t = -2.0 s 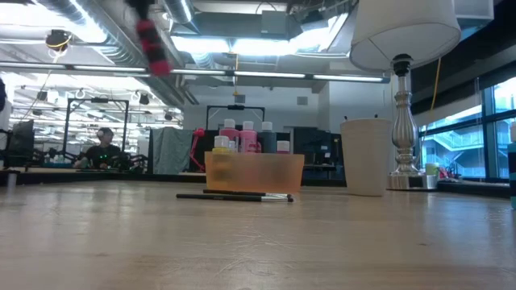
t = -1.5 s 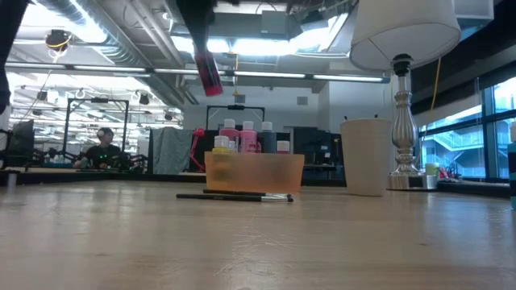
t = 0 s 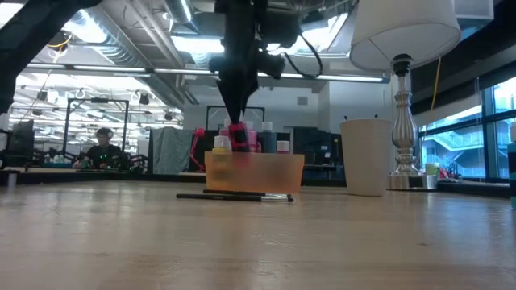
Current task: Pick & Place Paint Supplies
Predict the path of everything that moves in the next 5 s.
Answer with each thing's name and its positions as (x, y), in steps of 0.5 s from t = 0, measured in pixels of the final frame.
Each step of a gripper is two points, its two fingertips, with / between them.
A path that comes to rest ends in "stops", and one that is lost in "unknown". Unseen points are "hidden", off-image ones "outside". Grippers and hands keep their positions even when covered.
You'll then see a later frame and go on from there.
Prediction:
red paint bottle with white cap: (239, 140) (238, 147) (236, 153) (233, 157) (233, 158) (234, 158) (231, 162) stops
robot's left gripper: (237, 123)/(235, 122) (236, 131)/(233, 130) (235, 137)/(232, 136) (233, 141)/(229, 140) (232, 142)/(228, 140) (235, 142)/(231, 140) (232, 149)/(228, 147) (231, 151)/(228, 149) (232, 152)/(228, 149) (230, 152)/(224, 151) (233, 139)/(228, 139)

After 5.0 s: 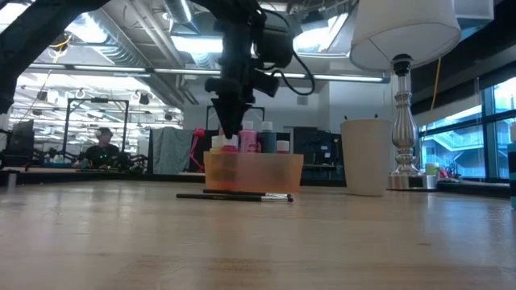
robot's left gripper: (233, 139)/(228, 139) (236, 122)/(232, 123) (237, 64)/(233, 61) (176, 2)/outside outside outside outside outside outside outside outside

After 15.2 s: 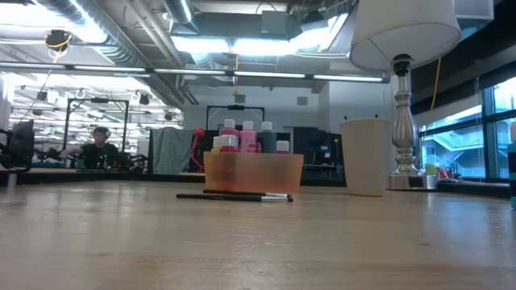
robot's left gripper: outside outside outside (35, 8)/(34, 8) outside outside outside outside outside outside outside

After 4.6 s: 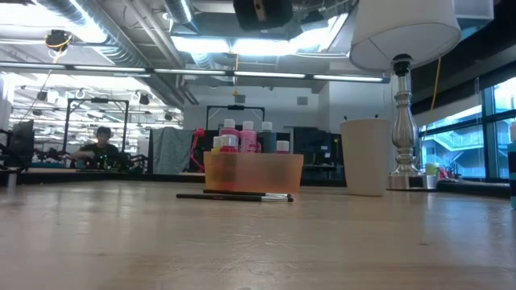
black-handled paintbrush: hidden hidden hidden hidden hidden hidden hidden hidden (447, 23) (442, 29) (402, 35)
robot's right gripper: outside outside outside outside outside outside outside (437, 3)/(437, 5) (437, 26)/(437, 28) (431, 32)/(431, 33) (393, 44)/(394, 45)

